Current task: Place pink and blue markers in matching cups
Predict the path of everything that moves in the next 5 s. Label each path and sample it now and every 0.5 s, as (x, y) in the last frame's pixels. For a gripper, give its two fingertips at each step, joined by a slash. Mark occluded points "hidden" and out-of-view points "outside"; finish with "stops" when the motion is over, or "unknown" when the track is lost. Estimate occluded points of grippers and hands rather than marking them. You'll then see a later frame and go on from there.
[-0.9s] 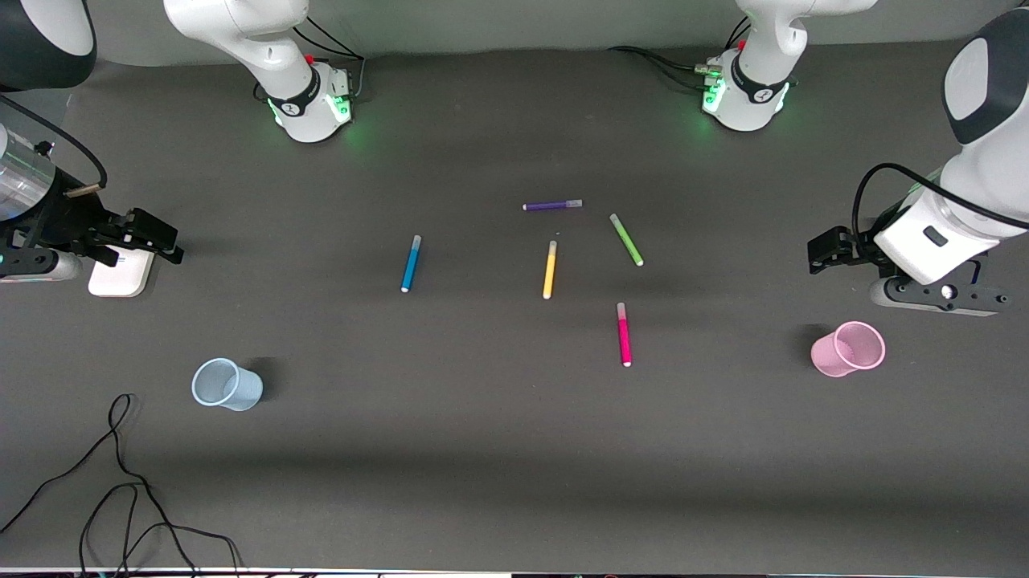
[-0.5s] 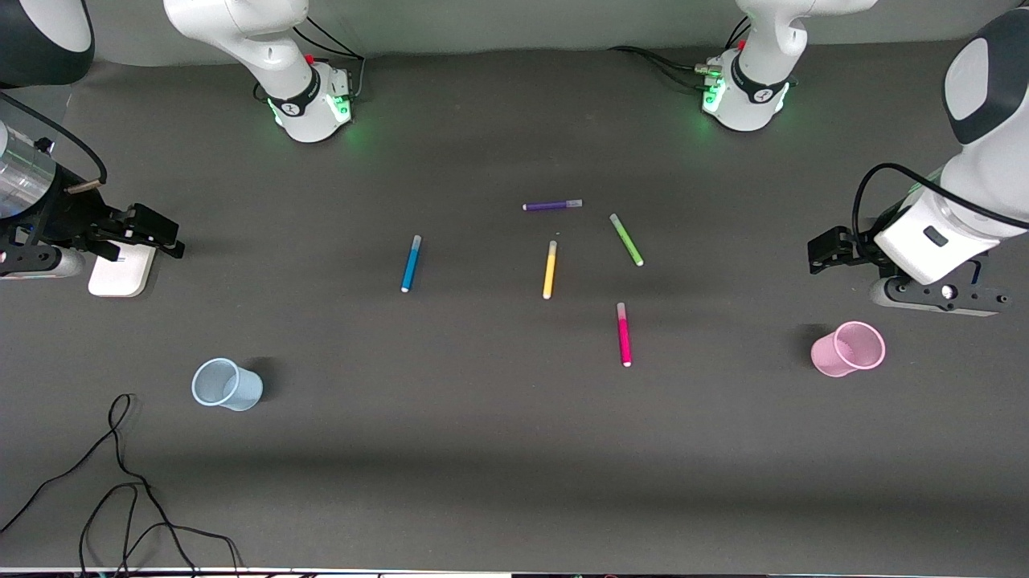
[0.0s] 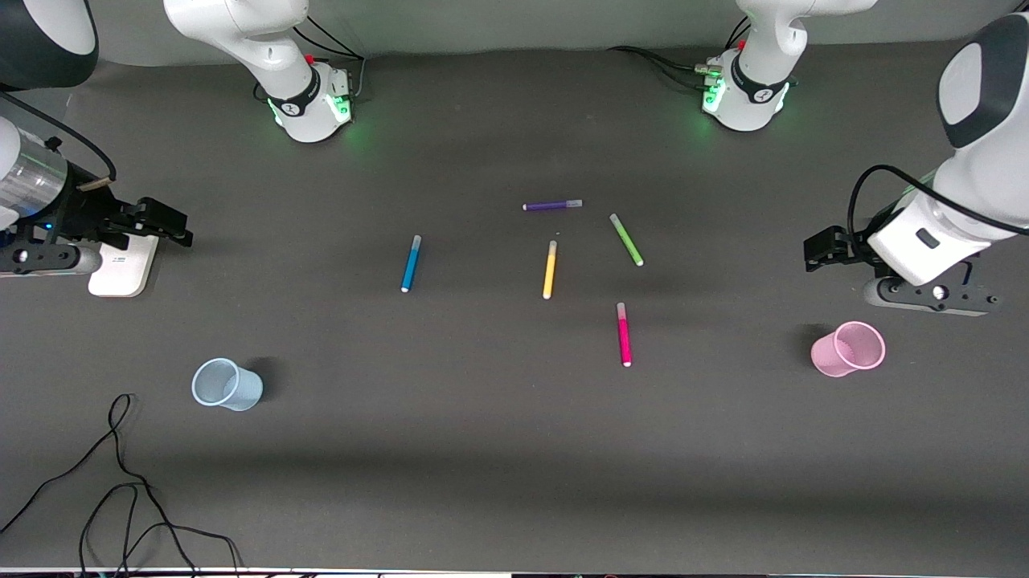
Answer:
blue marker: (412, 263) (412, 263) (412, 263) (412, 263) (412, 263) (412, 263) (410, 265) (404, 274) (398, 283) (359, 303) (269, 335)
pink marker: (624, 334) (624, 334) (624, 334) (624, 334) (624, 334) (624, 334) (635, 335) (698, 339) (761, 343) (822, 345) (860, 345)
robot's left gripper: (810, 266)/(873, 272) (783, 273)/(842, 279) (699, 286)/(754, 286) (618, 320)/(664, 319) (590, 321)/(631, 319) (592, 331)/(631, 330) (605, 337)/(625, 339) (627, 348)/(635, 349) (722, 347)/(732, 349) (825, 339)/(835, 344) (862, 337)/(870, 344)
robot's right gripper: (131, 244)/(189, 241) (146, 249)/(203, 246) (196, 262)/(246, 258) (244, 268)/(289, 267) (318, 274)/(362, 276) (364, 286)/(403, 290) (388, 272)/(425, 277) (395, 270)/(418, 274) (398, 276)/(405, 277) (365, 311)/(372, 313) (234, 344)/(243, 347)

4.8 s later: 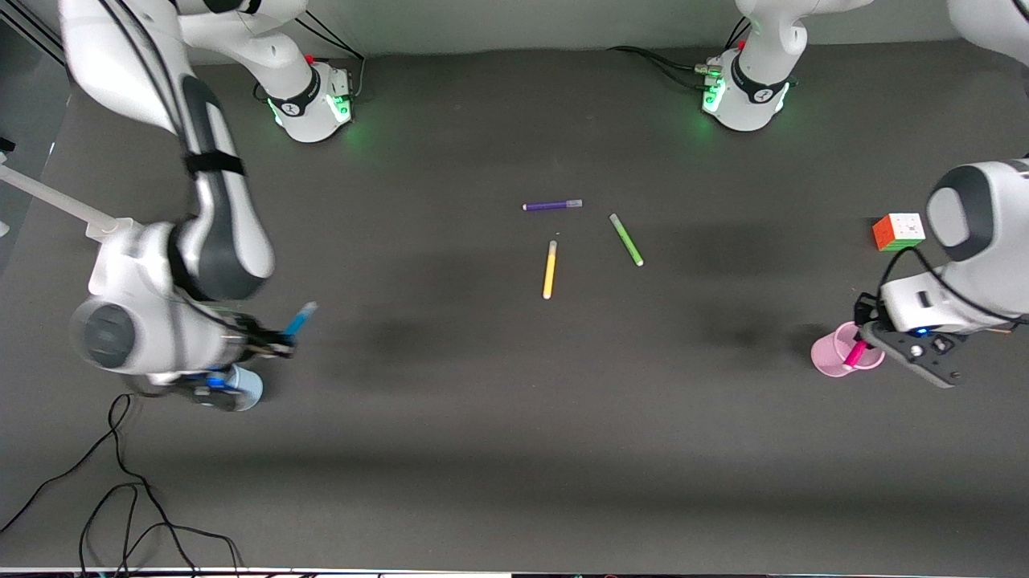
blue marker: (291, 329) (227, 347) (172, 366) (173, 383) (184, 387) (199, 387) (212, 389) stops
robot's left gripper: (858, 337)/(867, 343) (861, 340)/(868, 348) (864, 335)/(872, 342) (874, 316)/(883, 321) (882, 319)/(891, 325) (867, 335)/(874, 341) (872, 340)/(879, 347) (861, 335)/(887, 360) (880, 332)/(928, 369) (873, 274)/(938, 296) (842, 264)/(911, 272)
robot's right gripper: (280, 337)/(288, 340) (175, 362)/(184, 366) (157, 370)/(165, 374) (161, 384)/(168, 388) (170, 392)/(178, 395) (191, 388)/(198, 391) (180, 382)/(210, 394) (163, 371)/(207, 388) (141, 335)/(192, 347) (110, 271)/(163, 276) (103, 249)/(156, 252)

